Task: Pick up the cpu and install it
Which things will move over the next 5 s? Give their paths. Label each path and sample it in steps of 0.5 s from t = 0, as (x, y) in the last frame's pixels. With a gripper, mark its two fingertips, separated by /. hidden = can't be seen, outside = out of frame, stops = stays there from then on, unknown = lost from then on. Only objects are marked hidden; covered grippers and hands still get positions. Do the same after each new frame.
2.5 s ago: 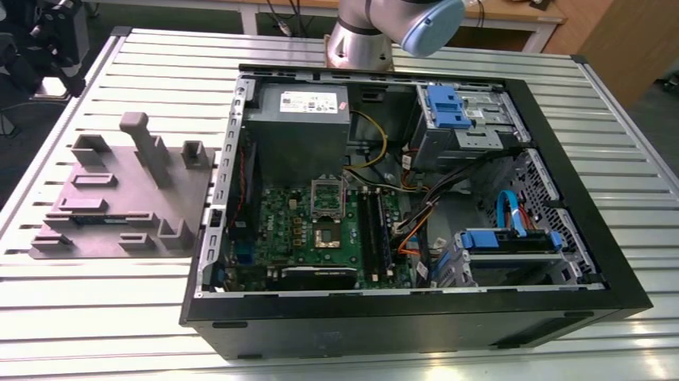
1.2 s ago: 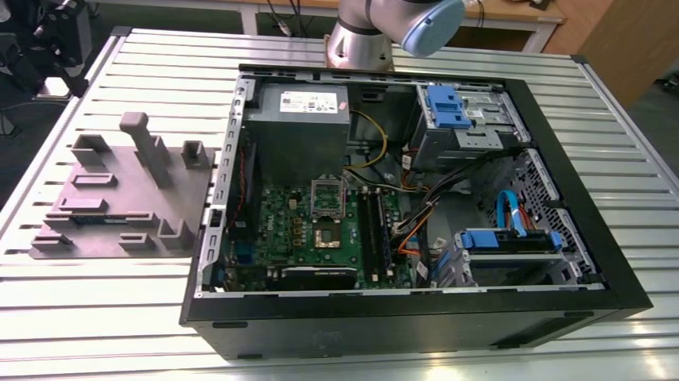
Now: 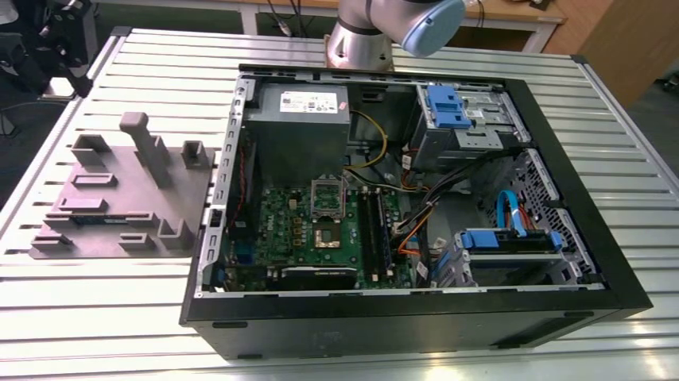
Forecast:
silver square CPU: (59, 88) (62, 88) (64, 88) (66, 88) (69, 88) (71, 88) (74, 88) (78, 88) (84, 88) (91, 88) (93, 86)
gripper: (88, 100)/(53, 100) (92, 100)/(57, 100) (94, 100)/(59, 100) (95, 100)/(61, 100) (98, 101)/(63, 101) (100, 101)/(66, 100) (103, 101)/(68, 101) (105, 101)/(70, 101) (111, 101)/(76, 101) (118, 101)/(84, 101) (120, 100)/(85, 100)

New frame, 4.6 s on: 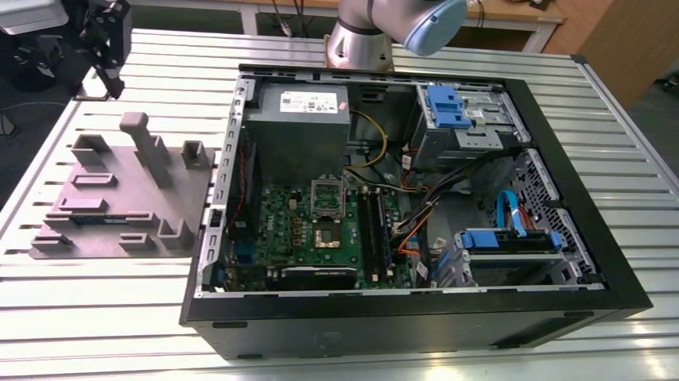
silver square CPU: (92, 88) (93, 86) (92, 84) (97, 84) (102, 84) (106, 84) (110, 84) (112, 84) (115, 84) (120, 85) (123, 85)
gripper: (119, 101)/(85, 101) (120, 99)/(85, 99) (119, 96)/(84, 96) (124, 96)/(89, 96) (128, 96)/(93, 96) (132, 96)/(97, 96) (136, 96)/(102, 96) (139, 96)/(104, 96) (142, 96)/(107, 96) (146, 96)/(112, 96) (150, 96)/(116, 96)

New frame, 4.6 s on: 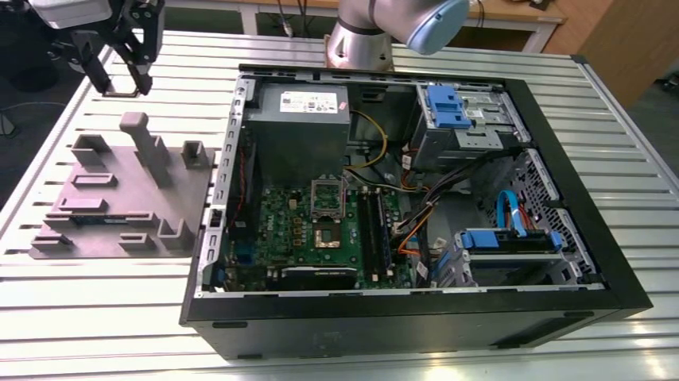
silver square CPU: (121, 85) (123, 85) (126, 85) (128, 85) (131, 85) (134, 85) (138, 85) (143, 85) stops
gripper: (147, 96)/(112, 96) (151, 96)/(117, 96) (154, 97)/(119, 96) (154, 96)/(119, 96) (156, 97)/(121, 96) (159, 97)/(125, 96) (164, 97)/(130, 97) (167, 97)/(133, 97) stops

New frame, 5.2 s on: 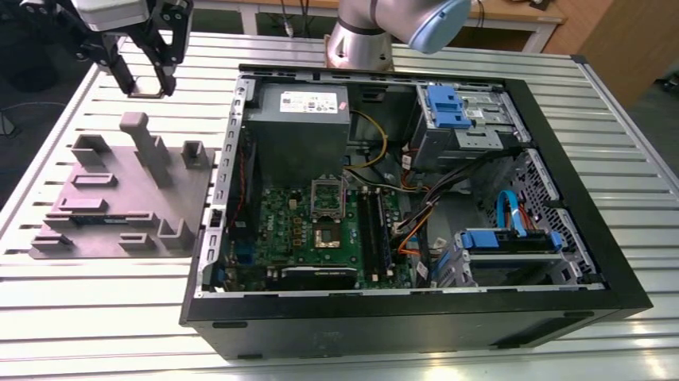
silver square CPU: (147, 86) (149, 86) (150, 86) (152, 86) (154, 86) (157, 86) (159, 86) (162, 86) (166, 86) (169, 86) (175, 86)
gripper: (171, 97)/(136, 97) (172, 97)/(138, 97) (174, 97)/(140, 97) (176, 97)/(142, 97) (178, 97)/(144, 97) (181, 97)/(146, 97) (183, 97)/(148, 97) (185, 97)/(150, 97) (190, 97)/(156, 97) stops

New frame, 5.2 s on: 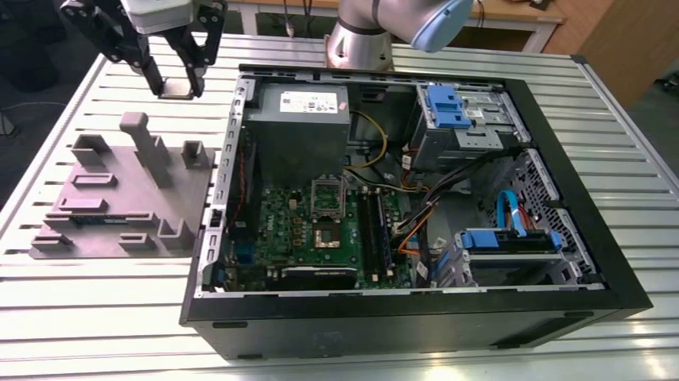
silver square CPU: (177, 87) (177, 91) (182, 94) (195, 96) (208, 98) (220, 100) (243, 101) (255, 102) stops
gripper: (200, 97)/(165, 97) (201, 100)/(167, 100) (200, 106)/(165, 106) (207, 108)/(172, 108) (224, 109)/(190, 109) (242, 109)/(208, 109) (263, 110)/(230, 110) (278, 110)/(244, 110) stops

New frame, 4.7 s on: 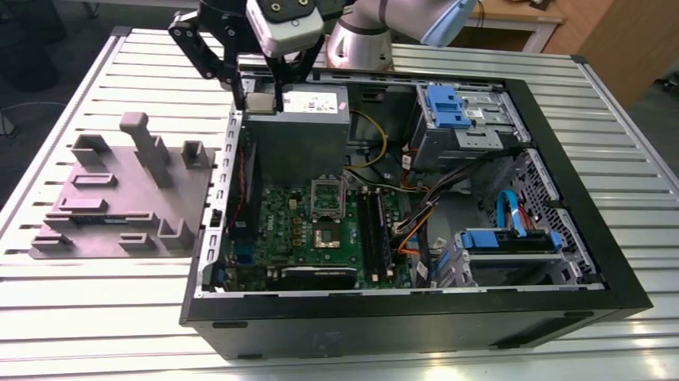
silver square CPU: (260, 103) (261, 103) (264, 103) (267, 103) (271, 103) (274, 103) (275, 103) (275, 104) (274, 112) (274, 117) (274, 121)
gripper: (280, 110)/(246, 110) (281, 110)/(247, 110) (283, 110)/(250, 110) (286, 110)/(252, 110) (290, 110)/(256, 110) (293, 110)/(260, 110) (294, 110)/(261, 110) (294, 110)/(261, 110) (294, 121)/(259, 121) (294, 125)/(259, 125) (293, 128)/(259, 128)

